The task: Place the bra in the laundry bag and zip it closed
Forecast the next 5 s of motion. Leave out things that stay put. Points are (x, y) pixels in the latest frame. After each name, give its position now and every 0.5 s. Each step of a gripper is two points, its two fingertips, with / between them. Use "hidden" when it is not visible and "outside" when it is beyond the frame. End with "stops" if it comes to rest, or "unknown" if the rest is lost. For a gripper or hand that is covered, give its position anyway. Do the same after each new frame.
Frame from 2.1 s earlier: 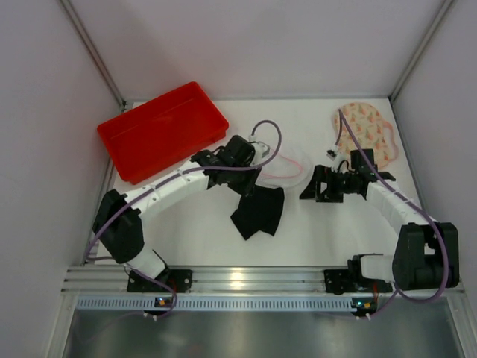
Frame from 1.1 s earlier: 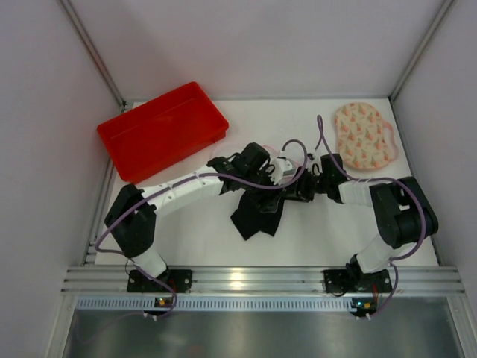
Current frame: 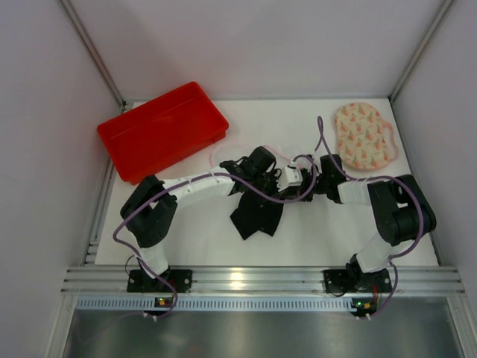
robot's left gripper: (277, 202)/(277, 202) (276, 185)/(276, 185) (281, 180)/(281, 180) (264, 167)/(274, 176) (239, 206)/(242, 211) (245, 220)/(248, 225) (253, 214)/(257, 218) (250, 217)/(254, 220) (253, 214)/(257, 218) (251, 210)/(257, 215) (255, 194)/(268, 214)
robot's right gripper: (280, 196)/(280, 196) (280, 197)/(280, 197) (279, 198)/(279, 198) (280, 198)/(280, 198) (280, 199)/(280, 199) (279, 200)/(279, 200) (275, 199)/(282, 203) (282, 195)/(292, 203) (280, 193)/(289, 202) (278, 199)/(278, 199) (272, 202)/(272, 202)

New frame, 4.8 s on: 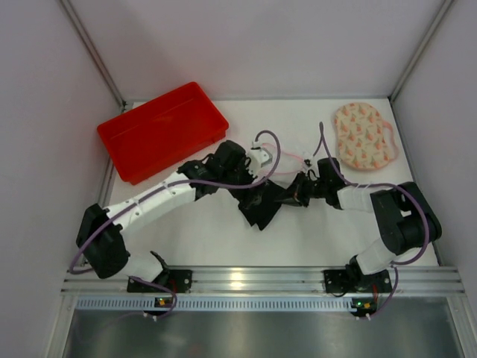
black bra: (262, 203) (264, 205) (263, 203) (251, 191) (232, 168) (226, 159) (229, 163) (235, 171) (241, 180) (245, 178) (245, 181)
white mesh laundry bag with pink trim: (267, 163) (267, 163) (267, 163) (267, 163) (267, 163) (267, 163) (263, 170) (258, 180) (252, 189) (250, 192) (250, 193)
robot's left gripper: (245, 184)/(259, 202) (261, 195)/(273, 216) (259, 206)/(261, 210) (253, 199)/(253, 200) (239, 169)/(240, 169) (230, 156)/(231, 156) (226, 157)/(227, 157) (229, 174)/(230, 173) (240, 176)/(241, 175) (246, 174)/(246, 173) (246, 176)/(247, 176)
robot's right gripper: (275, 200)/(276, 200) (270, 201)/(270, 201) (271, 203)/(272, 203) (280, 166)/(289, 177) (287, 130)/(300, 127) (289, 159)/(296, 152) (290, 159)/(291, 158) (269, 169)/(270, 169) (267, 178)/(267, 178) (265, 185)/(265, 185) (261, 190)/(261, 190)

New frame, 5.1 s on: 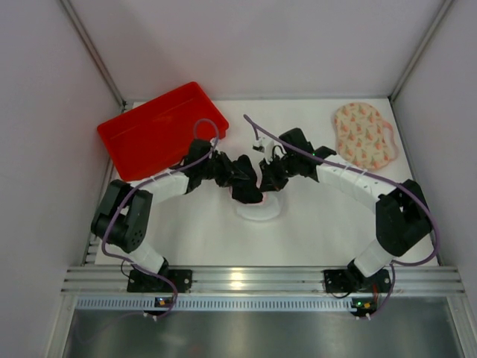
black bra: (245, 181) (231, 183) (242, 196) (247, 200) (248, 201) (247, 200) (247, 200) (246, 197) (249, 196) stops
white mesh laundry bag with pink trim: (250, 193) (245, 190) (244, 198) (243, 197) (242, 198) (240, 200) (238, 202) (243, 194) (244, 190) stops
robot's left gripper: (248, 179)/(248, 178) (232, 184)/(234, 184) (247, 190)/(248, 190) (251, 197)/(252, 197) (247, 209)/(248, 209) (247, 209)/(248, 209) (249, 210)/(251, 211) (251, 185)/(252, 185) (244, 191)/(262, 189) (259, 198)/(259, 198) (258, 194)/(258, 194)
robot's right gripper: (260, 190)/(260, 190) (263, 175)/(263, 175) (259, 181)/(260, 181) (271, 188)/(271, 188) (270, 184)/(270, 184) (264, 176)/(264, 176) (261, 173)/(261, 173) (268, 192)/(269, 192) (269, 189)/(269, 189) (270, 188)/(270, 188) (271, 193)/(271, 193)

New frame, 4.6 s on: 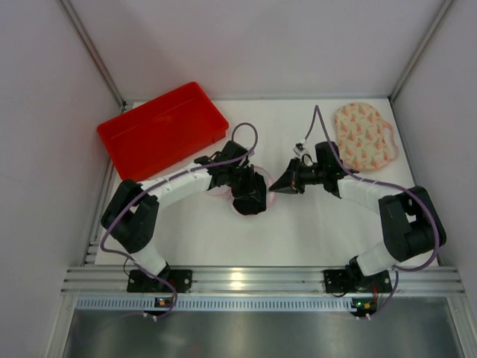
black bra: (250, 195) (250, 194) (250, 192) (251, 191) (253, 193) (253, 196) (251, 201) (249, 205) (251, 204) (252, 198) (255, 190)
white mesh laundry bag with pink trim: (245, 189) (245, 186) (246, 183) (246, 182) (249, 184) (251, 184) (254, 185) (256, 186) (258, 185) (259, 186) (260, 192)
robot's left gripper: (260, 200)/(260, 200) (257, 192)/(257, 192) (248, 184)/(260, 183) (205, 190)/(225, 181) (216, 188)/(231, 174) (224, 186)/(232, 175) (235, 172)/(235, 172) (244, 170)/(244, 170) (247, 166)/(247, 166) (231, 151)/(243, 153) (203, 143)/(215, 132)
robot's right gripper: (270, 189)/(270, 189) (269, 190)/(269, 190) (267, 184)/(267, 184) (273, 190)/(273, 190) (276, 195)/(276, 195) (275, 200)/(276, 200) (272, 192)/(279, 203) (290, 150)/(301, 147) (277, 177)/(283, 170) (285, 166)/(285, 165) (290, 169)/(290, 168)

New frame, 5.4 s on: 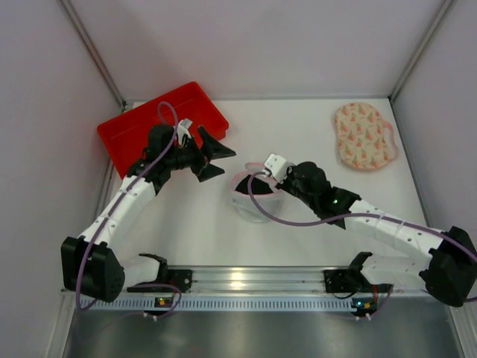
black bra: (254, 188) (255, 191) (256, 195) (258, 200) (255, 201) (257, 201) (257, 201) (251, 203) (253, 203) (256, 205) (258, 205)
robot's left gripper: (225, 170)/(235, 153) (255, 181)/(263, 166) (256, 177)/(256, 177) (256, 190)/(256, 190) (255, 194)/(255, 194) (252, 193)/(252, 193) (250, 191)/(250, 191) (241, 182)/(241, 182) (236, 180)/(235, 173) (237, 152)/(247, 154) (251, 179)/(261, 195)
robot's right gripper: (286, 172)/(286, 172) (279, 170)/(279, 169) (269, 185)/(280, 163) (294, 176)/(312, 155) (286, 189)/(295, 190) (280, 182)/(286, 185) (272, 179)/(275, 184) (271, 178)/(271, 179) (272, 182)/(272, 182) (275, 189)/(275, 189) (274, 185)/(274, 185)

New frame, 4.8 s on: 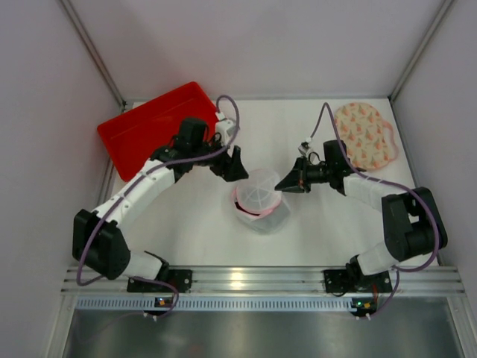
white mesh laundry bag with pink trim: (261, 201) (262, 201) (262, 201) (263, 202) (264, 203) (264, 204) (265, 206) (265, 205) (264, 204) (264, 208) (265, 214)
robot's left gripper: (236, 166)/(248, 176) (264, 191)/(268, 206) (266, 190)/(268, 201) (262, 194)/(262, 194) (256, 203)/(256, 203) (256, 209)/(256, 209) (258, 213)/(258, 213) (262, 212)/(262, 212) (259, 210)/(259, 210) (262, 198)/(263, 207) (295, 215)/(291, 224)
robot's right gripper: (275, 189)/(275, 189) (274, 183)/(274, 184) (273, 183)/(274, 183) (271, 177)/(279, 190) (272, 178)/(280, 188) (274, 185)/(281, 192) (269, 192)/(274, 199) (270, 193)/(270, 194) (271, 195)/(271, 195) (274, 197)/(274, 197) (275, 201)/(275, 202)

